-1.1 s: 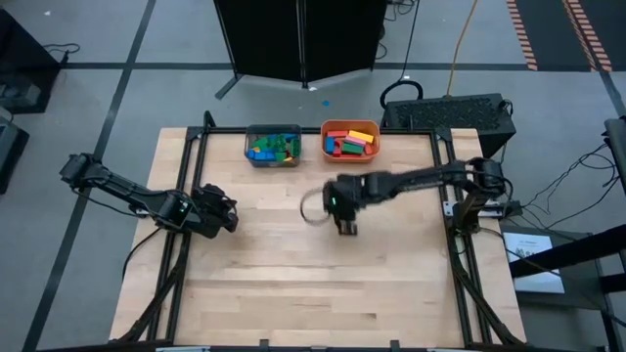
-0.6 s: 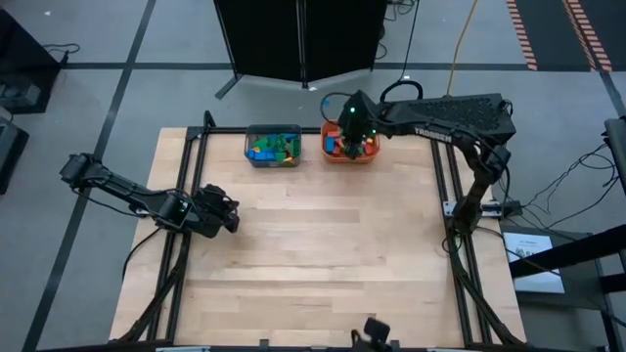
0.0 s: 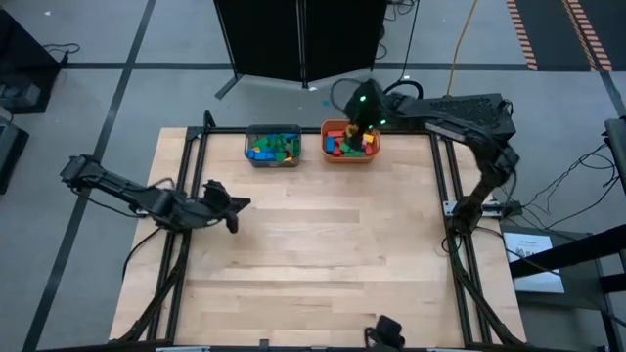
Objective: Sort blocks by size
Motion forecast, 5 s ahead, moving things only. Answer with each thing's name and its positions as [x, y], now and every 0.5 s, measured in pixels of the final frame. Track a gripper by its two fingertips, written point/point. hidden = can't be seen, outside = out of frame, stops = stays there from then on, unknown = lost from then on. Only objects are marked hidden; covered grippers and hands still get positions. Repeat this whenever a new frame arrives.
robot's left gripper: [249, 200]/[249, 200] [196, 151]/[196, 151] [175, 158]/[175, 158] [219, 193]/[219, 193] [238, 209]/[238, 209] [242, 203]/[242, 203] [244, 212]/[244, 212] stops
robot's right gripper: [341, 136]/[349, 122] [435, 110]/[451, 93] [461, 178]/[459, 155] [431, 199]/[421, 179] [412, 210]/[402, 192] [402, 229]/[392, 211] stops

